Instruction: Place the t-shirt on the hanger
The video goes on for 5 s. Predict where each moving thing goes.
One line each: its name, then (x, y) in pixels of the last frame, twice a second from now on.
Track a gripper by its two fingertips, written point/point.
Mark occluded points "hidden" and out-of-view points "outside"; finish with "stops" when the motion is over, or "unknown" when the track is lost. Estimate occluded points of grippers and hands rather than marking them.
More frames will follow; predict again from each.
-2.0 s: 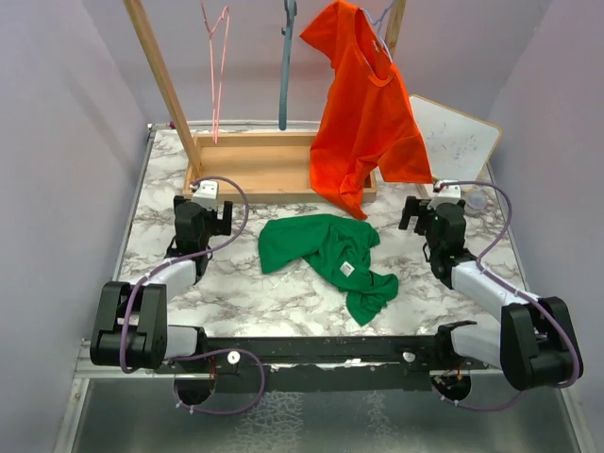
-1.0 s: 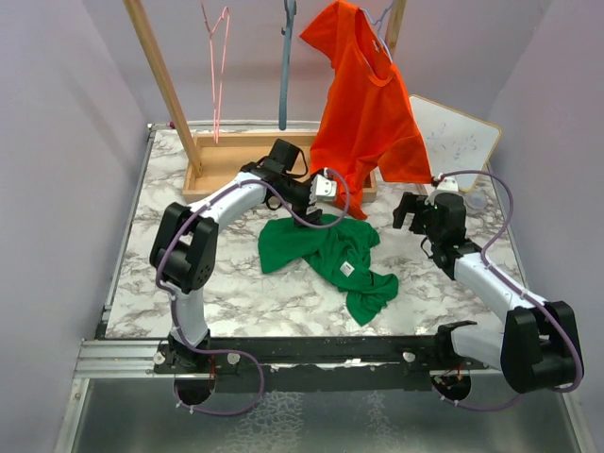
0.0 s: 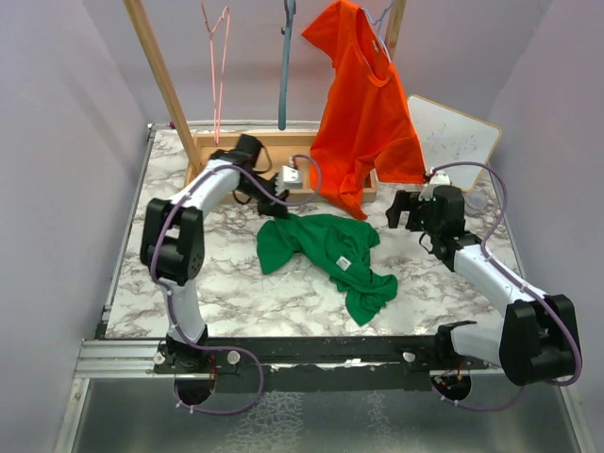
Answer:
green t-shirt: (331, 255) (324, 257) (321, 256) (321, 256) (320, 255) (315, 256) stops
robot's left gripper: (289, 216)/(289, 217) (260, 242)/(260, 262) (292, 228)/(289, 248) (291, 236)/(289, 250) (284, 238)/(284, 238) (273, 244)/(273, 244) (275, 246)/(275, 247) (274, 252)/(274, 252) stops
robot's right gripper: (388, 212)/(418, 212) (381, 218)/(409, 215) (381, 217)/(409, 215) (380, 218)/(408, 215) (377, 220)/(404, 216) (360, 185)/(383, 175) (311, 87)/(343, 82) (280, 61)/(314, 61) (273, 78)/(306, 79) (288, 76)/(318, 76) (293, 80)/(303, 79)

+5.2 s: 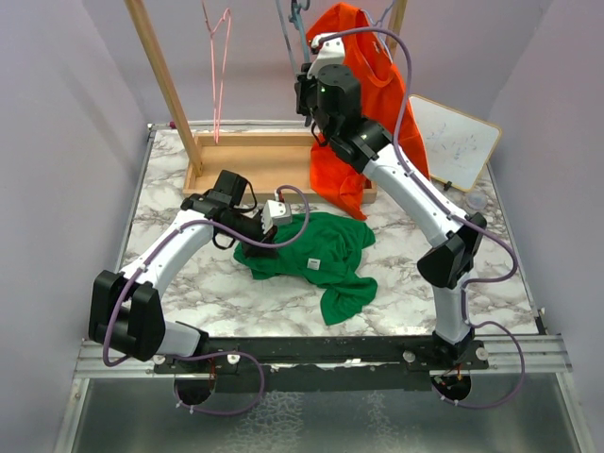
green t-shirt: (314, 256) (314, 256) (315, 255) (308, 247) (301, 237) (297, 231) (292, 230) (288, 230) (286, 228) stops
blue-gray plastic hanger: (296, 45) (305, 52) (318, 90) (343, 155) (350, 201) (338, 220) (325, 221) (318, 219) (318, 211) (315, 208) (308, 214)
robot's left gripper: (278, 255)/(278, 256) (279, 254)/(279, 255) (280, 243)/(280, 244) (273, 213)/(273, 213) (264, 180)/(264, 181) (262, 174)/(262, 175) (261, 179)/(261, 180) (258, 183)/(258, 184) (254, 179)/(255, 180) stops
robot's right gripper: (296, 85)/(298, 85) (302, 90)/(305, 89) (326, 124)/(328, 124) (365, 196)/(367, 195) (386, 250)/(388, 249) (373, 257)/(374, 256) (359, 252)/(360, 250) (353, 261)/(354, 259) (354, 243)/(355, 242) (351, 246)/(352, 245) (343, 248)/(344, 246)

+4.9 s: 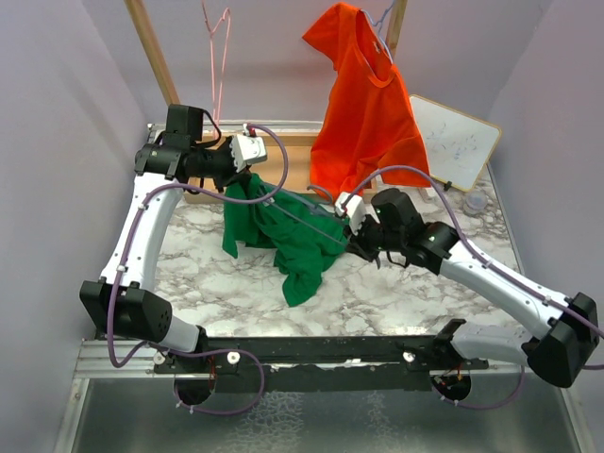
green t-shirt: (282, 227) (277, 226) (274, 221) (276, 219) (280, 220) (280, 221) (279, 220) (278, 219) (276, 219) (271, 222) (268, 219)
robot's left gripper: (251, 175)/(252, 175) (251, 175)/(251, 175) (266, 165)/(266, 166) (287, 170)/(287, 171) (263, 169)/(267, 178) (236, 190)/(250, 206) (240, 215)/(260, 224) (248, 206)/(249, 207) (225, 193)/(225, 194) (223, 194)/(223, 195) (230, 179)/(230, 180)
robot's right gripper: (345, 248)/(346, 247) (339, 244)/(340, 243) (336, 240)/(337, 239) (338, 237)/(340, 236) (345, 244)/(346, 243) (340, 247)/(341, 246) (340, 248)/(341, 247) (341, 249)/(342, 248) (344, 256)/(345, 254) (342, 247)/(342, 246) (338, 249)/(338, 247)

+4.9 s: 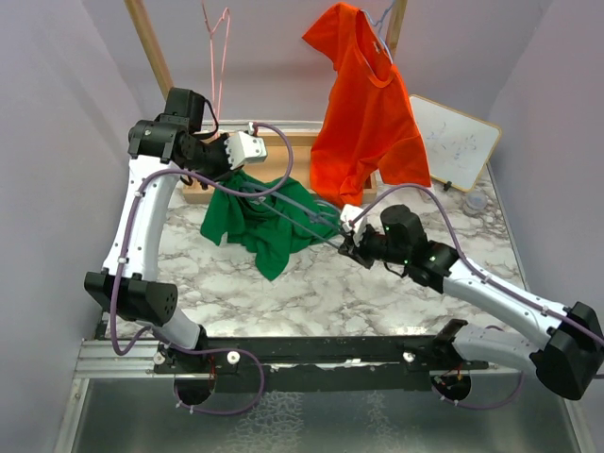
blue-gray plastic hanger: (302, 214) (299, 213) (293, 207) (291, 205) (290, 210) stops
robot's left gripper: (229, 177)/(229, 178) (232, 182)/(232, 183) (240, 185)/(240, 186) (248, 193)/(248, 194) (243, 179)/(244, 180) (264, 190)/(265, 190) (259, 194)/(264, 217) (242, 199)/(262, 215) (252, 186)/(273, 199) (265, 176)/(276, 198) (254, 184)/(257, 203)
robot's right gripper: (338, 250)/(339, 248) (336, 248)/(337, 247) (325, 238)/(326, 237) (321, 233)/(322, 231) (321, 240)/(322, 238) (316, 239)/(317, 238) stops

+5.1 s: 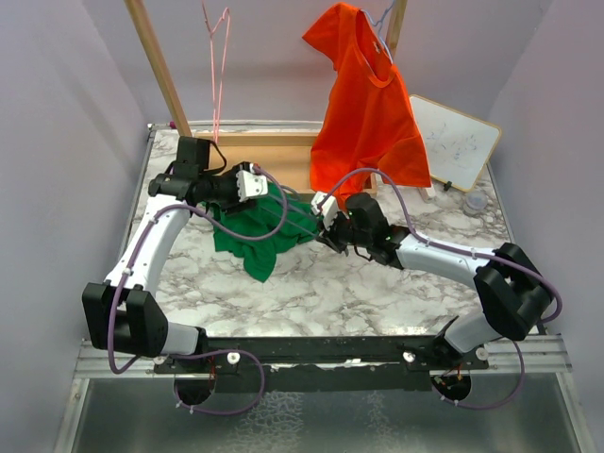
blue-gray plastic hanger: (286, 210) (286, 210) (286, 211) (285, 211) (283, 210) (281, 210) (281, 210) (281, 210) (282, 211) (285, 216) (286, 223)
robot's left gripper: (254, 185)/(256, 203) (258, 189)/(258, 200) (261, 185)/(260, 196) (268, 189)/(267, 201) (285, 198)/(283, 209) (280, 187)/(280, 213) (245, 182)/(253, 210) (249, 164)/(256, 192) (262, 195)/(262, 198) (262, 198)/(262, 201) (262, 202)/(262, 205)
robot's right gripper: (316, 237)/(317, 236) (318, 240)/(318, 239) (317, 239)/(318, 237) (316, 238)/(317, 237) (311, 234)/(312, 233) (310, 234)/(310, 233) (310, 237)/(311, 235) (310, 237)/(311, 236) (312, 236)/(312, 234) (306, 243)/(315, 219) (320, 216)/(343, 188)

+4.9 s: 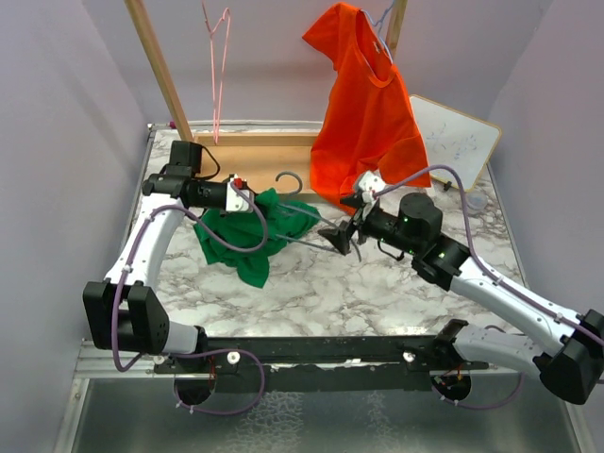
green t-shirt: (251, 231) (250, 233) (251, 236) (252, 236) (252, 236) (262, 235) (278, 233) (285, 230) (286, 226) stops
blue-gray plastic hanger: (287, 219) (285, 235) (293, 237) (294, 232) (294, 228) (293, 223) (290, 216) (285, 201) (283, 190) (283, 182) (284, 179)
robot's left gripper: (265, 199)/(265, 203) (264, 210)/(263, 214) (268, 206)/(268, 210) (268, 198)/(268, 202) (268, 195)/(268, 200) (268, 194)/(268, 198) (269, 189)/(269, 193) (266, 165)/(267, 169) (264, 162)/(265, 166) (262, 154)/(264, 158) (263, 154)/(264, 157)
robot's right gripper: (319, 230)/(338, 201) (313, 204)/(338, 185) (293, 220)/(312, 205) (279, 225)/(291, 212) (267, 221)/(276, 213) (271, 226)/(271, 226) (308, 208)/(309, 207) (333, 221)/(334, 220) (328, 200)/(338, 197) (300, 198)/(311, 194) (286, 206)/(297, 202)

